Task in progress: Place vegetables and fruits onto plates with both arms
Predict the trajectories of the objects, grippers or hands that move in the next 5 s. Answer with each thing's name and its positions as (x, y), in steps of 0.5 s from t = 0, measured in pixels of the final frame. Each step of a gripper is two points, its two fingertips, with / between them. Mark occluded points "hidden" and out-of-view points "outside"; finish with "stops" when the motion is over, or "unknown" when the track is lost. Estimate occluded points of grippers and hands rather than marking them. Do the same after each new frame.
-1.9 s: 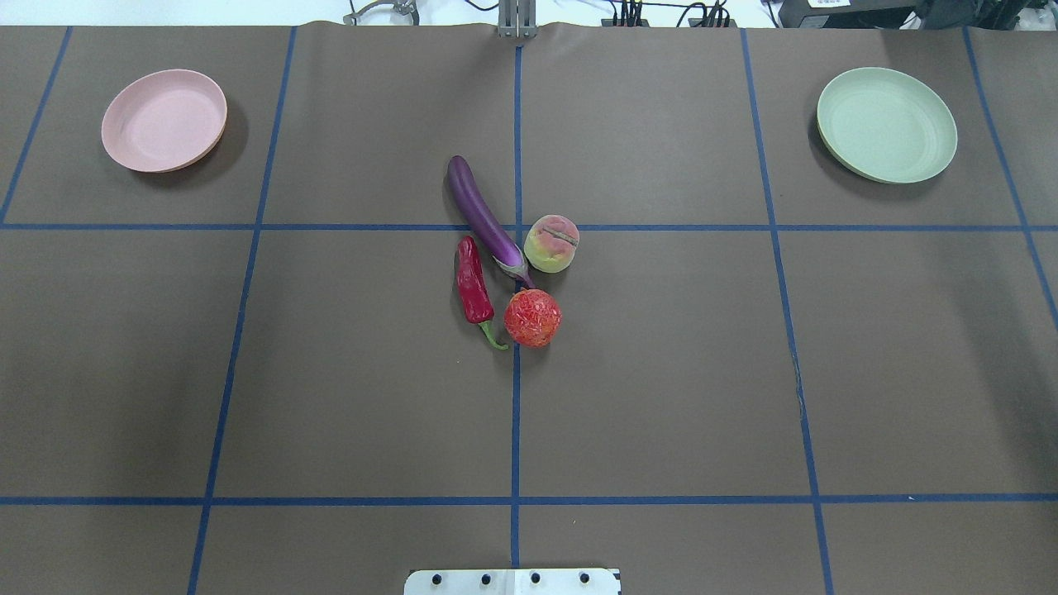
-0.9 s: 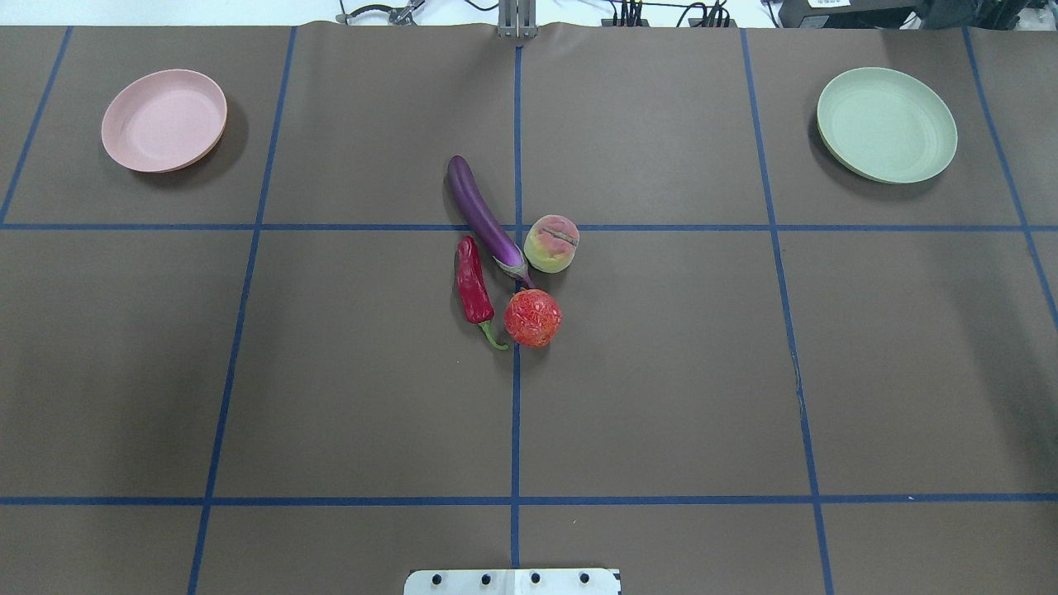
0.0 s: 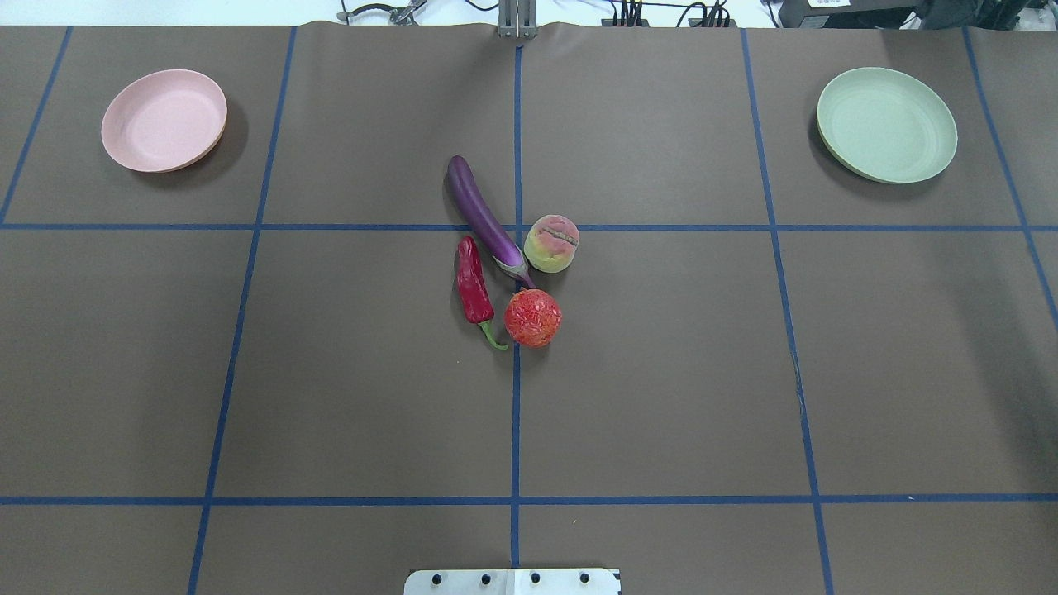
purple eggplant: (486, 218) (486, 218) (486, 218) (486, 218) (486, 218) (486, 218) (487, 221) (492, 203) (466, 136) (386, 94) (289, 61)
robot's left gripper: outside (0, 126)/(64, 158) (208, 166)/(279, 174) (375, 163)/(439, 156) (425, 171)/(483, 159) (436, 188)/(490, 176) (444, 203)/(491, 193) (461, 187)/(484, 181) (436, 120)/(460, 112) (377, 61)/(403, 52) (272, 28)/(299, 23)
robot's right gripper: outside outside outside outside outside outside outside outside outside (901, 122)/(959, 132) (750, 135)/(813, 148)

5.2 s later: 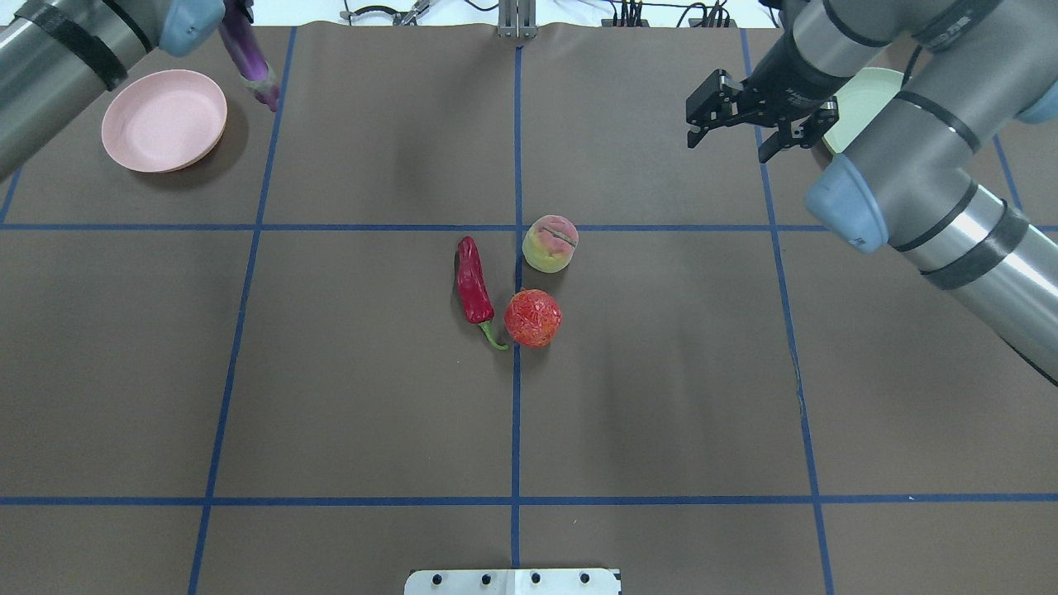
purple eggplant: (243, 45) (165, 39) (123, 49) (111, 51) (109, 51) (108, 51) (113, 70) (120, 95) (125, 117) (118, 123) (116, 126)
yellow-pink peach: (550, 243) (549, 245) (549, 245) (549, 245) (549, 245) (549, 246) (560, 208) (576, 159) (596, 111) (652, 77) (735, 53)
robot's left gripper: (221, 23)/(248, 20) (151, 20)/(178, 19) (108, 22)/(135, 24) (94, 20)/(122, 22) (93, 19)/(120, 21) (91, 18)/(118, 20) (92, 30)/(119, 32) (109, 66)/(135, 71) (109, 90)/(135, 95) (92, 85)/(152, 98) (105, 67)/(168, 80)
robot's right gripper: (689, 143)/(754, 157) (590, 152)/(654, 169) (537, 190)/(598, 204) (523, 226)/(582, 238) (525, 235)/(583, 245) (522, 245)/(579, 254) (524, 241)/(571, 249) (534, 169)/(585, 182) (566, 106)/(618, 124) (615, 73)/(668, 88) (713, 53)/(768, 58)

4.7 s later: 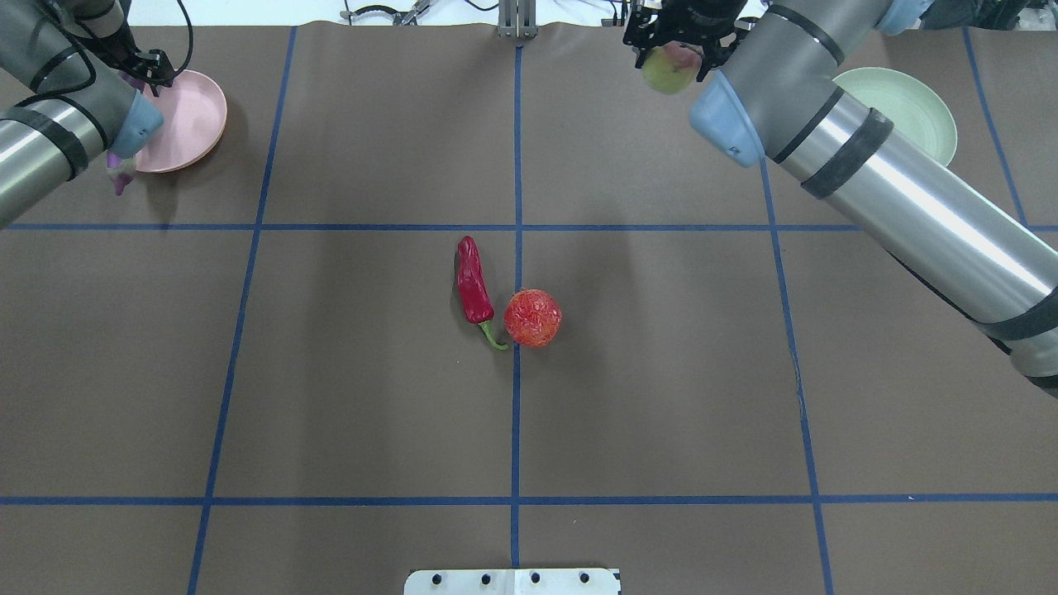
yellow-pink peach: (671, 64) (770, 47) (834, 51) (861, 76) (880, 100) (876, 125) stops
robot's left gripper: (94, 79)/(157, 93) (113, 60)/(176, 72) (181, 45)/(244, 49) (291, 83)/(355, 75) (360, 138)/(424, 124) (372, 152)/(435, 139) (385, 171)/(447, 158) (410, 224)/(471, 213) (438, 271)/(498, 261) (439, 288)/(496, 279) (450, 296)/(492, 289)
robot's right gripper: (647, 65)/(701, 76) (749, 49)/(803, 49) (814, 51)/(866, 43) (845, 73)/(895, 62) (850, 127)/(898, 116) (848, 149)/(896, 137) (864, 117)/(922, 102) (853, 87)/(913, 77) (825, 78)/(885, 77) (797, 78)/(858, 84) (776, 84)/(838, 92)

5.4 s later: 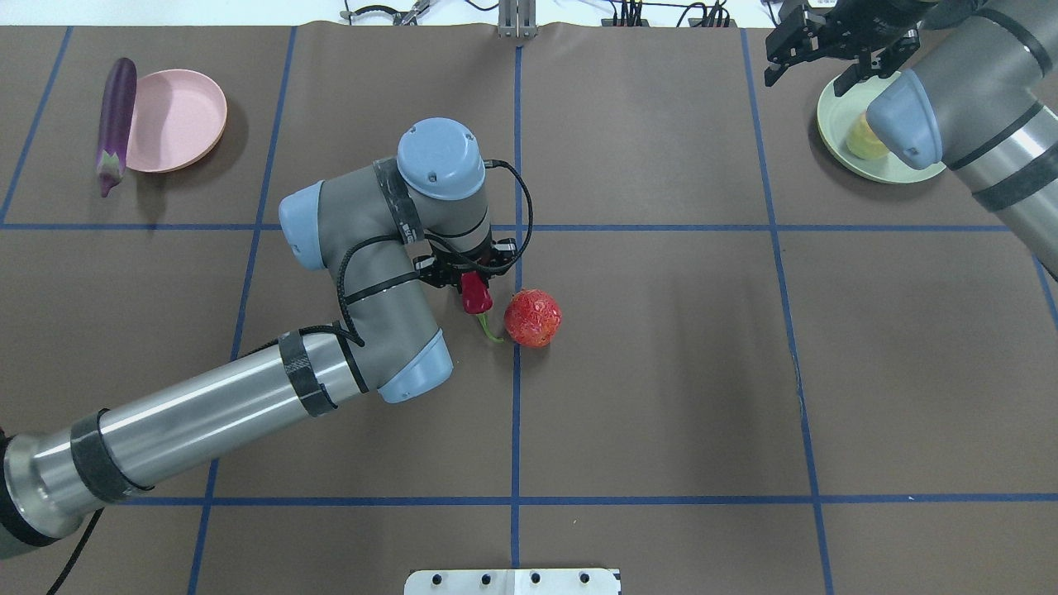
red chili pepper: (474, 281) (405, 213) (338, 152) (283, 108) (258, 88) (249, 80) (235, 70) (208, 53) (198, 56) (182, 76) (175, 82)
red pomegranate: (532, 317) (532, 317) (532, 317) (532, 317) (532, 317) (532, 317) (532, 317) (533, 316) (537, 302) (549, 244) (579, 184)
robot's left gripper: (459, 284)/(480, 279) (396, 218)/(418, 214) (332, 159)/(355, 156) (272, 112)/(296, 110) (244, 92)/(269, 90) (237, 86)/(262, 85) (226, 82)/(250, 81) (195, 55)/(219, 55) (188, 61)/(211, 61) (177, 79)/(200, 81) (161, 76)/(188, 81)
robot's right gripper: (764, 84)/(828, 93) (699, 95)/(764, 113) (607, 158)/(673, 174) (533, 215)/(598, 230) (510, 257)/(572, 270) (506, 286)/(567, 297) (505, 302)/(566, 312) (502, 321)/(562, 330) (511, 305)/(562, 314) (521, 244)/(572, 257) (543, 187)/(595, 204)

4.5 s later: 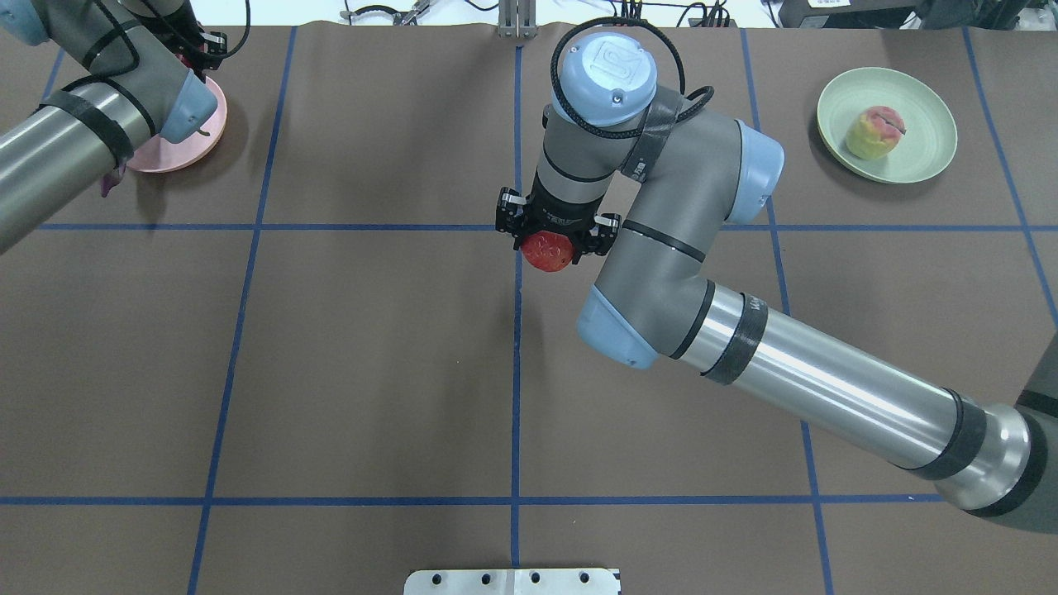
red chili pepper: (182, 76) (175, 82) (170, 86) (165, 90) (161, 94) hidden hidden hidden hidden (160, 94) (160, 94)
red pomegranate: (549, 245) (579, 185) (653, 131) (772, 83) (891, 35) (914, 50) (924, 74) (930, 92) (922, 98) (914, 104) (911, 106)
robot's left gripper: (177, 79)/(200, 81) (162, 77)/(188, 81) (149, 51)/(212, 65) (172, 23)/(240, 36) (201, 20)/(273, 28) (228, 36)/(301, 39) (239, 43)/(311, 45) (243, 48)/(314, 49) (244, 47)/(316, 49) (224, 64)/(298, 66) (132, 122)/(207, 131)
robot's right gripper: (520, 245)/(572, 258) (542, 188)/(595, 205) (592, 121)/(645, 137) (724, 68)/(777, 75) (862, 47)/(914, 41) (916, 65)/(964, 56) (922, 90)/(968, 78) (908, 110)/(954, 96) (900, 105)/(957, 88) (911, 63)/(972, 50) (979, 52)/(1049, 49)

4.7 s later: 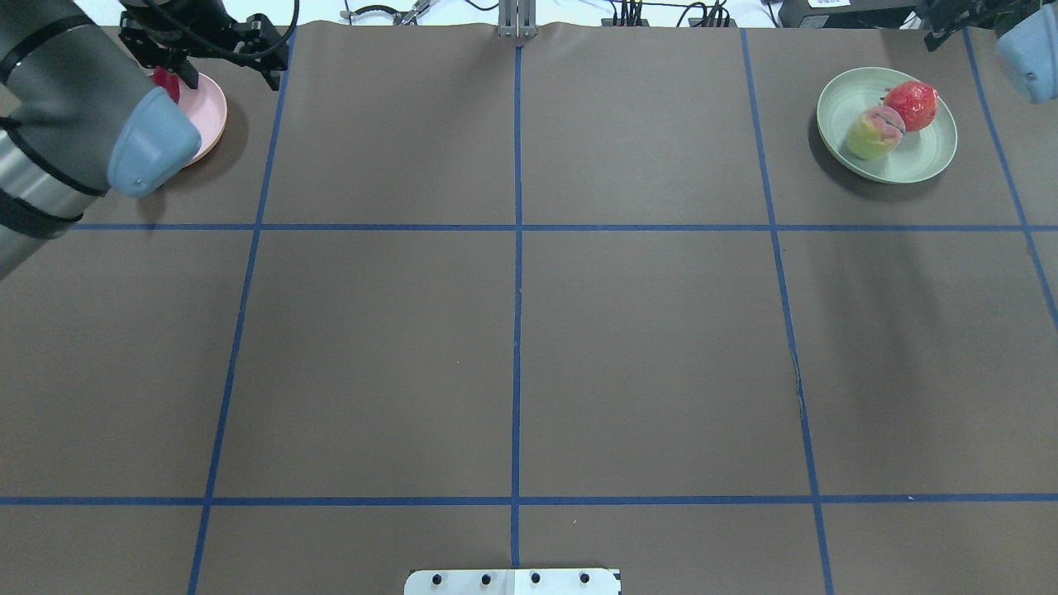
robot's left gripper: (198, 85)/(272, 88) (78, 128)/(154, 143) outside outside outside outside outside outside stops
robot's right gripper: (931, 51)/(995, 41) (1017, 66)/outside outside outside outside outside outside outside outside outside outside

